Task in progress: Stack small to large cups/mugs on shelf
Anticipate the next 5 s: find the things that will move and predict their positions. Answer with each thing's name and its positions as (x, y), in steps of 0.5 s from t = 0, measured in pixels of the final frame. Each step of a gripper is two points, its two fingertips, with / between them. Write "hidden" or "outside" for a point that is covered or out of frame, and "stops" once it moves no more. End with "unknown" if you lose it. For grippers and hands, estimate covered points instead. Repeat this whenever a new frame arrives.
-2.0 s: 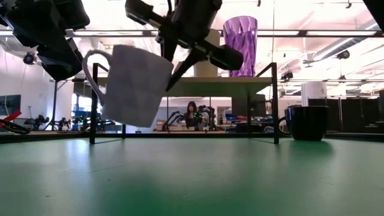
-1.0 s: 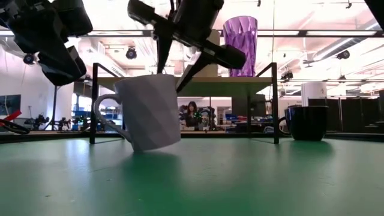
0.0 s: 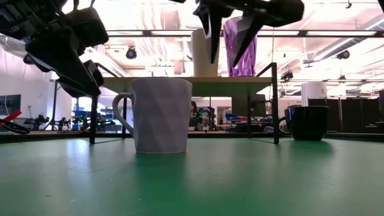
grey faceted mug: (157, 115) (157, 115) (157, 115) (151, 114) (147, 114) (145, 115) stops
robot's left gripper: (99, 91)/(93, 83) (116, 79)/(112, 73) (131, 103)/(130, 99) (132, 99)/(130, 93) (115, 99)/(111, 92) (116, 97)/(112, 90) (113, 95)/(108, 87) (115, 88)/(110, 79) (111, 93)/(105, 85) (116, 91)/(110, 82) (117, 95)/(112, 87)
robot's right gripper: (206, 81)/(222, 84) (188, 80)/(200, 84) (178, 82)/(185, 85) (183, 100)/(188, 101) (166, 104)/(171, 106) (167, 105)/(170, 106) (182, 103)/(186, 104) (163, 94)/(166, 96) (185, 96)/(189, 98) (174, 102)/(178, 103) (163, 97)/(167, 99)

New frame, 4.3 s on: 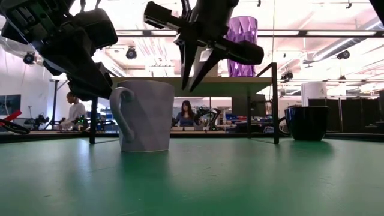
grey faceted mug: (143, 116) (143, 116) (142, 116) (142, 116) (142, 116) (142, 116) (141, 116) (143, 73) (156, 54) (166, 56) (170, 60)
robot's left gripper: (113, 93)/(108, 85) (117, 89)/(111, 80) (124, 95)/(119, 87) (103, 75)/(100, 67) (113, 71)/(116, 64) (129, 81)/(134, 77) (127, 103)/(132, 101) (134, 68)/(134, 68) (146, 39)/(146, 39) (156, 53)/(156, 53) (159, 50)/(161, 48)
robot's right gripper: (177, 102)/(181, 104) (166, 99)/(169, 100) (168, 99)/(172, 101) (180, 102)/(185, 104) (200, 83)/(221, 88) (225, 68)/(252, 77) (245, 62)/(274, 72) (252, 64)/(280, 72) (247, 61)/(275, 70) (248, 60)/(277, 69) (252, 62)/(280, 70)

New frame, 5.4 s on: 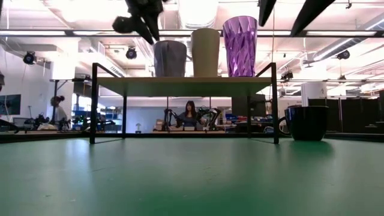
glossy black mug: (306, 124) (306, 124) (306, 124) (306, 124) (306, 124) (306, 124) (306, 124) (306, 124) (306, 124) (306, 124) (330, 117)
robot's left gripper: (152, 40)/(156, 37) outside outside outside outside outside outside outside outside outside outside
robot's right gripper: (253, 52)/(279, 61) outside/(215, 1) outside/(249, 2) (263, 28)/(276, 31) (272, 61)/(284, 63) (302, 91)/(316, 90) (312, 101)/(328, 102) (309, 112)/(326, 114) (306, 124)/(322, 125) (316, 126)/(318, 127) (345, 119)/(346, 119)

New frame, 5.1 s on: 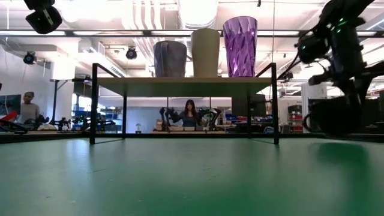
glossy black mug: (334, 116) (361, 95) (366, 78) (367, 77) (315, 71) (258, 63) (196, 58) (174, 65) (172, 69) (170, 73) (170, 79)
robot's left gripper: outside outside (73, 2)/outside (77, 6)/outside (77, 7)/outside (75, 12)/(72, 4) (71, 17)/(68, 8) (64, 13)/(60, 3) (67, 17)/(64, 8) (72, 22)/(69, 13) (70, 19)/(67, 10)
robot's right gripper: (347, 117)/(348, 117) (380, 103)/(381, 103) (380, 95)/(381, 96) (369, 97)/(370, 97) (341, 102)/(342, 103) (261, 92)/(262, 92) (211, 85)/(212, 86) (197, 92)/(198, 93) (198, 91)/(200, 91) (198, 91)/(199, 91) (199, 109)/(201, 110)

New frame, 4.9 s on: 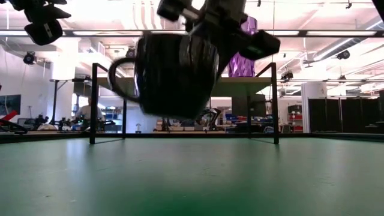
glossy black mug: (169, 76) (174, 91) (176, 100) (177, 109) (176, 113) (178, 114) stops
robot's right gripper: (198, 99)/(200, 100) (203, 114)/(204, 114) (204, 116)/(206, 117) (199, 115)/(206, 117) (197, 114)/(206, 116) (195, 107)/(205, 110) (199, 109)/(209, 111) (199, 109)/(209, 111) (199, 109)/(209, 111) (197, 109)/(209, 111) (185, 96)/(205, 102)

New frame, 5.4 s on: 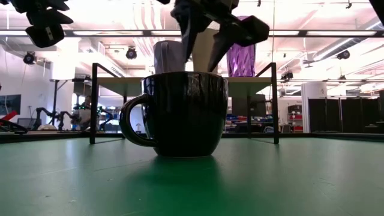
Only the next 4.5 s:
glossy black mug: (179, 115) (179, 115) (179, 115) (179, 115) (179, 115) (179, 115) (179, 115) (171, 110) (174, 111) (179, 113)
robot's left gripper: (72, 26)/(70, 17) (72, 26)/(70, 17) (72, 26)/(70, 17) (73, 28)/(71, 19) (93, 16)/(91, 6) (126, 48)/(126, 42) (151, 71)/(152, 64) (165, 97)/(167, 92) (169, 80)/(171, 73) (165, 81)/(168, 74)
robot's right gripper: (181, 79)/(200, 86) (211, 78)/(230, 82) (212, 78)/(231, 82) (212, 78)/(231, 82) (231, 75)/(252, 78) (300, 53)/(329, 55) outside outside outside outside

